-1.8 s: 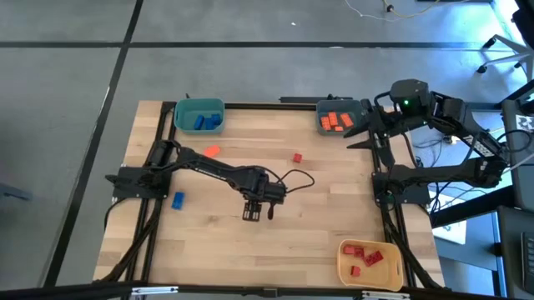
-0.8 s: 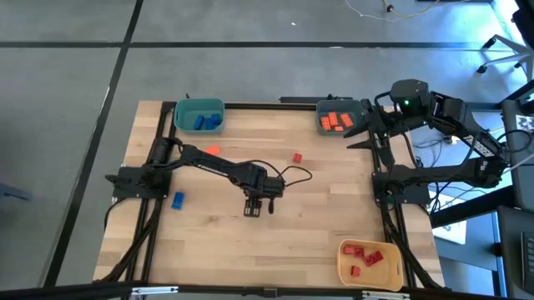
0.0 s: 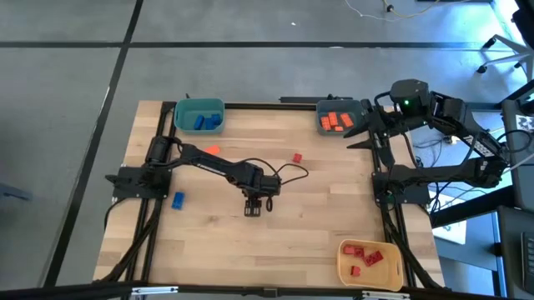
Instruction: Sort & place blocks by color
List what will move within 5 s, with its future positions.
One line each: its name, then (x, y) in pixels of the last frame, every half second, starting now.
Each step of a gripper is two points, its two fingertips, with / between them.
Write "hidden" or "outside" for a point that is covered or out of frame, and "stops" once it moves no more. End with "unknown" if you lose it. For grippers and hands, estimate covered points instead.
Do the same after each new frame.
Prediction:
small orange block: hidden hidden hidden hidden (304, 156) (312, 155) (313, 153) stops
robot's left gripper: (256, 193)/(255, 204) (258, 194)/(257, 204) (257, 196)/(257, 202) (281, 183)/(281, 189) (309, 155)/(309, 162) (318, 154)/(317, 160) (317, 151)/(316, 156) (316, 151)/(315, 156) (316, 154)/(315, 159) (317, 153)/(316, 158) (318, 150)/(317, 157)
robot's right gripper: (347, 148)/(344, 138) (347, 148)/(344, 138) (347, 148)/(344, 138) (347, 148)/(344, 139) (347, 148)/(343, 139) (327, 149)/(323, 140) (321, 159)/(316, 150) (314, 156)/(310, 147) (314, 155)/(310, 146) stops

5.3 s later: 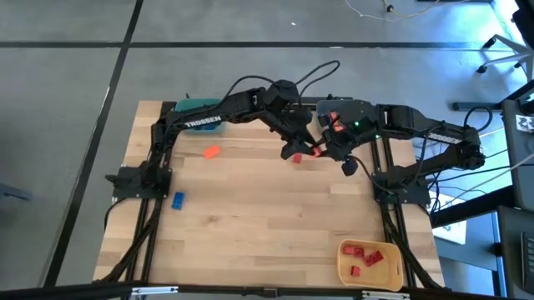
small orange block: (317, 152) (327, 140) (329, 134) (332, 128) (334, 125) (336, 125) (337, 125) (340, 124) stops
robot's left gripper: (316, 144)/(315, 154) (313, 132)/(313, 141) (303, 112)/(306, 122) (305, 118)/(308, 129) (306, 122)/(309, 133) (300, 126)/(303, 137) (253, 135)/(259, 145) (232, 143)/(238, 153) (208, 146)/(215, 155) stops
robot's right gripper: (313, 156)/(310, 151) (327, 143)/(325, 138) (340, 122)/(343, 118) (341, 116)/(345, 113) (344, 121)/(348, 118) (340, 123)/(346, 119) (342, 109)/(346, 104) (341, 129)/(341, 122) (340, 139)/(337, 130) (334, 151)/(330, 141) (326, 151)/(322, 141)

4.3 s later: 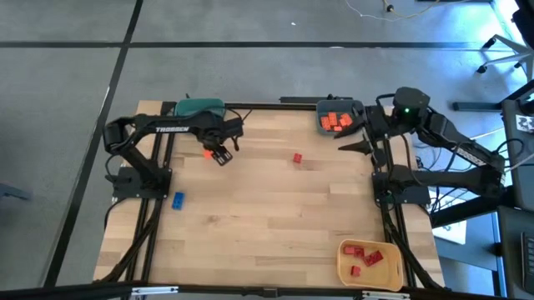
long orange block: (211, 152) (211, 152) (211, 152) (211, 152) (219, 150) (243, 146) (275, 140) (280, 155) (284, 165) stops
robot's left gripper: (210, 145)/(217, 153) (209, 148)/(216, 156) (207, 152)/(213, 159) (207, 151)/(213, 158) (210, 153)/(213, 157) (238, 149)/(241, 153) (274, 141)/(275, 147) (278, 156)/(279, 162) (282, 166)/(283, 171) stops
robot's right gripper: (338, 148)/(335, 138) (328, 152)/(324, 142) (325, 149)/(322, 139) (325, 149)/(322, 139) (325, 149)/(322, 139) (325, 149)/(322, 140) (313, 150)/(310, 140) (298, 154)/(295, 144) (292, 164)/(289, 154) (293, 169)/(290, 159) (293, 169)/(289, 159)

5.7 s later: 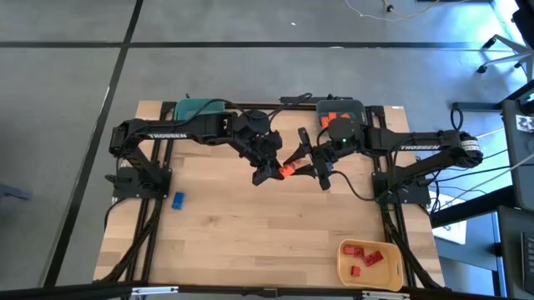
long orange block: (285, 171) (285, 171) (285, 171) (293, 161) (303, 150) (317, 139) (331, 127) (333, 122) (334, 121) (340, 120) (343, 118)
robot's left gripper: (284, 172)/(284, 177) (283, 169)/(284, 175) (284, 165)/(285, 174) (284, 154)/(284, 164) (283, 143)/(284, 155) stops
robot's right gripper: (288, 175)/(284, 165) (287, 174)/(285, 168) (287, 174)/(285, 168) (293, 166)/(291, 160) (307, 145)/(307, 139) (338, 117)/(341, 113) (344, 117)/(348, 114) (344, 115)/(348, 112) (337, 124)/(342, 120) (336, 122)/(343, 116) (339, 109)/(347, 103)

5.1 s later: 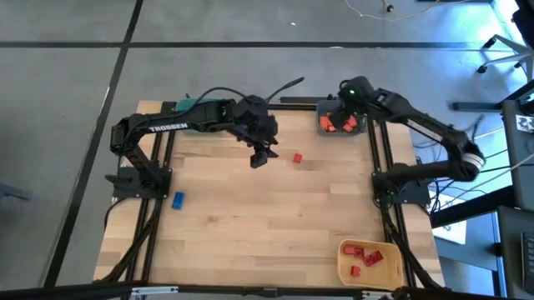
small red block: (297, 157) (297, 157) (297, 157) hidden hidden hidden hidden hidden (304, 155) (310, 150) (311, 157)
robot's left gripper: (279, 144)/(280, 155) (281, 145)/(280, 157) (298, 150)/(295, 161) (304, 154)/(301, 165) (301, 150)/(299, 161) (301, 154)/(298, 164) (299, 155)/(298, 165) (298, 159)/(299, 164) (306, 153)/(306, 158) (312, 150)/(311, 153) (313, 157)/(312, 161)
robot's right gripper: (338, 109)/(346, 103) (328, 124)/(332, 114) (329, 141)/(330, 129) (338, 145)/(338, 132) (339, 150)/(338, 136) (339, 150)/(338, 137) (339, 150)/(338, 137) (339, 151)/(338, 137) (342, 157)/(339, 143) (324, 160)/(320, 147) (316, 162)/(312, 150)

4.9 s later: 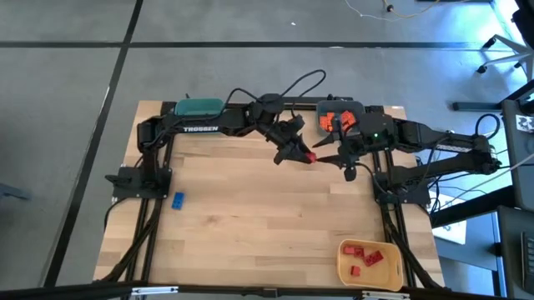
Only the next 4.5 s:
small red block: (311, 157) (312, 156) (313, 158) (313, 160) (314, 160) (322, 157) (355, 185) (384, 218) (377, 237) (366, 247)
robot's left gripper: (313, 157)/(312, 161) (315, 154)/(313, 159) (315, 159)/(313, 163) (315, 159)/(313, 164) (315, 159)/(313, 164) (312, 152)/(309, 158) (310, 140)/(308, 146) (311, 140)/(308, 147) (307, 152)/(299, 160) (304, 151)/(298, 160)
robot's right gripper: (316, 160)/(312, 147) (316, 169)/(311, 156) (311, 164)/(307, 152) (310, 166)/(307, 155) (309, 164)/(308, 158) (315, 160)/(313, 153) (351, 183)/(348, 177) (391, 225)/(387, 220) (377, 241)/(375, 236) (366, 254)/(364, 250)

